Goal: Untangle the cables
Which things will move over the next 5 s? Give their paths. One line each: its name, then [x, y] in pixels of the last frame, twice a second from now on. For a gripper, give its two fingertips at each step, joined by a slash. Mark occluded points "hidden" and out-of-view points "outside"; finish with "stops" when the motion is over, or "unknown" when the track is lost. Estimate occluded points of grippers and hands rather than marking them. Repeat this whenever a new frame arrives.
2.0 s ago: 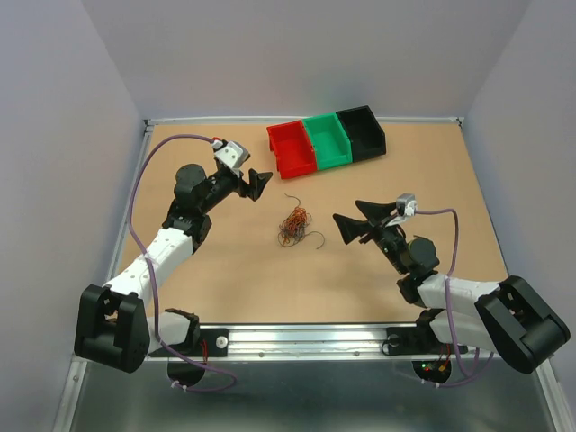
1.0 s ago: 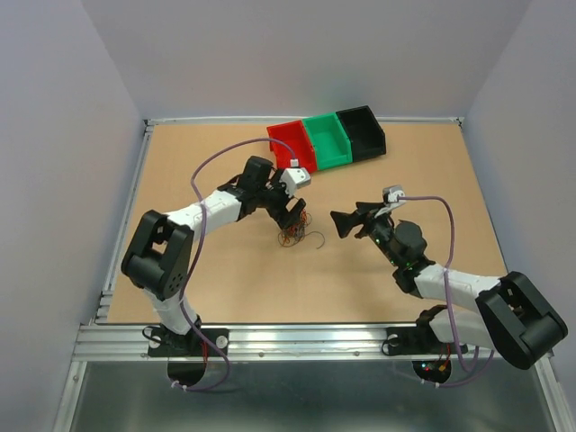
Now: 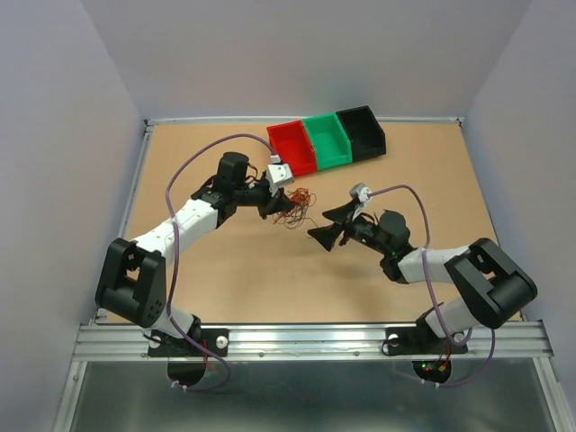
dark tangled cables: [295, 210] [296, 224] [299, 224] [318, 204] [319, 203] [308, 214] [303, 220] [306, 211] [308, 207] [312, 193] [327, 191]
orange tangled cable: [297, 201] [302, 215] [304, 213] [325, 195] [324, 195] [308, 207] [303, 212] [309, 203] [310, 200] [320, 192] [337, 192]
thin grey-brown cable: [295, 210] [296, 224] [299, 224] [318, 204] [319, 203] [308, 214] [303, 220] [306, 211] [308, 207] [306, 191] [313, 186]
robot's left gripper: [292, 204]/[292, 204] [296, 219]/[296, 219] [295, 217]/[296, 218] [275, 184]/[280, 190] [258, 171]/[273, 187] [284, 189]/[293, 210] [288, 199]/[296, 220] [287, 201]/[294, 220] [290, 207]/[290, 207] [264, 180]/[264, 180] [248, 167]/[248, 167]
robot's right gripper: [307, 231]/[319, 214] [300, 233]/[311, 218] [305, 217]/[305, 217] [325, 199]/[325, 199] [331, 199]/[331, 199] [313, 212]/[313, 212] [308, 217]/[308, 217] [313, 207]/[313, 207] [317, 204]/[317, 204] [362, 200]/[362, 200] [400, 207]/[400, 208]

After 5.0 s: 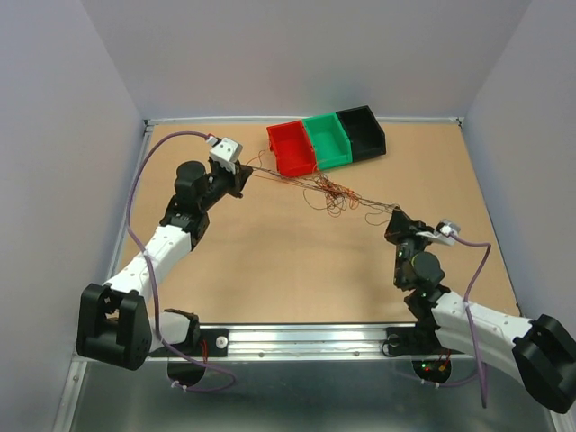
dark tangled cables: [327, 191] [293, 196] [275, 217] [292, 218] [291, 216] [314, 212] [313, 216] [310, 221] [309, 224] [307, 214] [299, 195]
orange tangled cable: [337, 192] [297, 195] [282, 218] [295, 223] [293, 218] [323, 213] [321, 217] [313, 222] [311, 223] [330, 214] [394, 211]
thin grey-brown cable: [313, 186] [283, 190] [276, 210] [291, 213] [290, 211] [311, 209] [311, 213] [308, 219] [309, 222] [300, 209] [269, 182]
robot's left gripper: [248, 167]/[248, 167] [214, 156]/[214, 156] [269, 182]/[269, 182] [283, 199]/[283, 199] [276, 196]/[276, 196] [219, 167]/[239, 175] [260, 175]/[277, 197] [290, 203]/[299, 230] [299, 217]/[302, 225] [272, 189]/[272, 189] [229, 165]/[229, 165]
robot's right gripper: [400, 207]/[401, 208] [427, 206]/[439, 219] [345, 220]/[368, 212] [296, 240]/[308, 221] [290, 223]/[290, 223] [324, 203]/[324, 203] [319, 213]/[319, 213] [312, 217]/[312, 217] [308, 222]/[308, 222] [347, 204]/[347, 204] [414, 209]/[414, 209]

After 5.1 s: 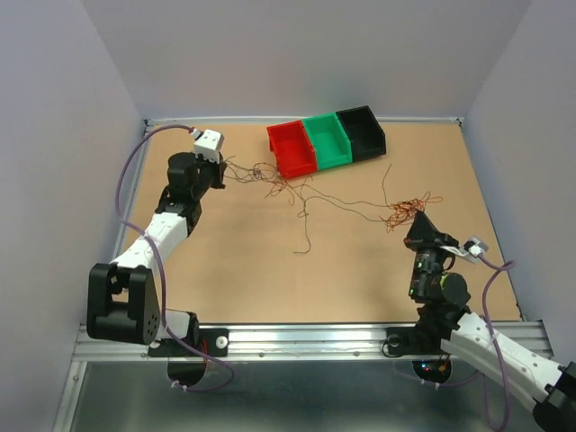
dark tangled cables: [298, 192] [282, 192] [255, 185] [240, 185] [260, 198] [278, 213] [291, 237] [297, 248] [298, 250] [300, 247] [303, 245]
orange tangled cable: [407, 211] [404, 220] [430, 233] [435, 236] [401, 233] [375, 230] stops
thin grey-brown cable: [263, 176] [241, 174] [214, 169] [203, 175] [238, 185] [269, 199] [285, 229] [292, 244] [294, 246] [297, 243] [300, 240]
robot's left gripper: [226, 163]/[226, 163] [194, 153]/[194, 153] [158, 154]/[158, 154] [139, 156]/[139, 156] [175, 150]/[175, 150] [254, 174]/[254, 174] [290, 209]/[290, 209] [297, 222]/[297, 222] [294, 212]/[299, 227] [289, 200]/[298, 227] [295, 216]/[298, 241]
robot's right gripper: [417, 210]/[417, 210] [421, 220]/[421, 220] [442, 232]/[442, 232] [446, 232]/[446, 232] [416, 217]/[437, 233] [338, 229]/[363, 219] [306, 245]/[318, 227] [292, 247]/[300, 228] [294, 230]/[294, 230] [297, 225]/[297, 225] [304, 221]/[304, 221]

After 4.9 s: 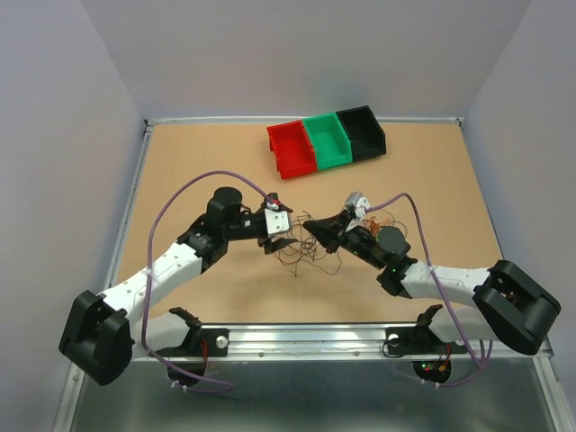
dark tangled cables: [302, 246] [303, 242] [315, 225] [277, 211] [281, 216] [298, 227] [294, 232] [292, 236] [296, 238] [295, 246] [294, 247]
thin grey-brown cable: [300, 241] [301, 238] [308, 211] [275, 189] [279, 196] [295, 211] [296, 171] [265, 134] [275, 142] [264, 138] [260, 137]
robot's left gripper: [293, 212]/[297, 240] [298, 231]/[298, 231] [277, 190]/[277, 190] [277, 147]/[277, 147] [301, 168]/[301, 168] [311, 174]/[311, 174] [311, 144]/[311, 144] outside [222, 9]/[222, 9] [231, 30]/[231, 30] [228, 26]/[228, 26]
robot's right gripper: [303, 222]/[303, 222] [307, 219]/[307, 219] [344, 206]/[344, 206] [333, 214]/[357, 205] [298, 225]/[316, 203] [294, 207]/[311, 186] [281, 198]/[285, 192] [289, 227]/[292, 224] [300, 226]/[314, 216] [281, 215]/[294, 198] [275, 225]/[283, 212]

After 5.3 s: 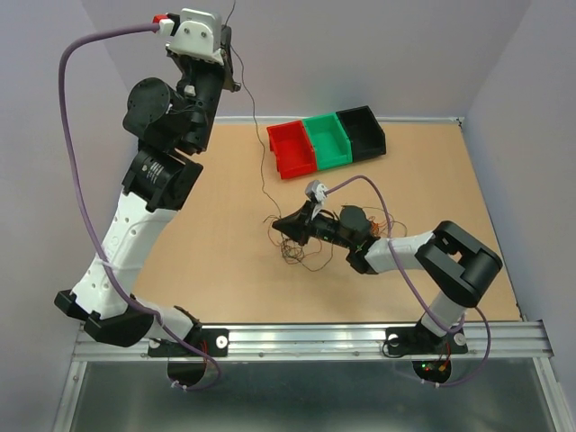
dark tangled cables: [294, 247] [288, 239] [283, 233] [284, 234] [284, 234] [284, 234] [284, 234] [284, 234] [284, 237] [284, 240] [284, 242]
thin grey-brown cable: [259, 137] [251, 163] [245, 188] [245, 195] [246, 201] [251, 208] [244, 210] [246, 210] [242, 196] [236, 180] [234, 159]
robot's left gripper: [229, 27]/[229, 27] [205, 106]/[205, 106] [193, 141]/[216, 149] [217, 163]/[233, 182] [245, 182]/[252, 199] [253, 193]/[254, 194] [249, 183]/[254, 194] [251, 189]/[254, 199] [254, 193]/[255, 196] [254, 192]/[254, 192] [226, 105]/[226, 105]
robot's right gripper: [271, 225]/[271, 225] [266, 204]/[266, 204] [253, 190]/[253, 190] [249, 197]/[249, 197] [248, 200]/[248, 200] [250, 200]/[250, 200] [246, 207]/[246, 207] [246, 207]/[246, 207] [245, 208]/[245, 208] [248, 208]/[249, 206] [253, 218]/[255, 216]

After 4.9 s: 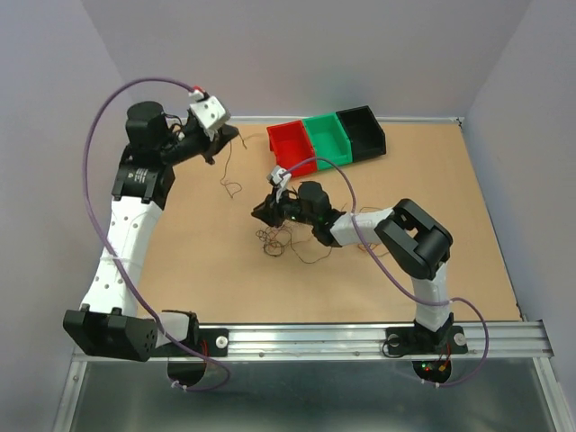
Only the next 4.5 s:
thin grey-brown cable: [231, 166] [243, 129] [255, 92] [279, 78] [292, 84] [291, 101] [288, 127] [291, 143] [293, 147] [291, 150]
robot's left gripper: [238, 132]/[238, 132] [206, 61]/[206, 61] [229, 39]/[229, 39] [271, 3]/[271, 3] [290, 45]/[290, 45] [289, 61]/[289, 61] [279, 103]/[279, 103] [283, 119]/[283, 119] [285, 139]/[285, 139] [278, 149]/[278, 149]
robot's right gripper: [250, 214]/[252, 211] [265, 225]/[270, 220] [284, 209]/[295, 202] [336, 191]/[350, 192] [351, 192]/[364, 193] [352, 191]/[365, 192] [353, 192]/[365, 193] [350, 193]/[362, 194] stops

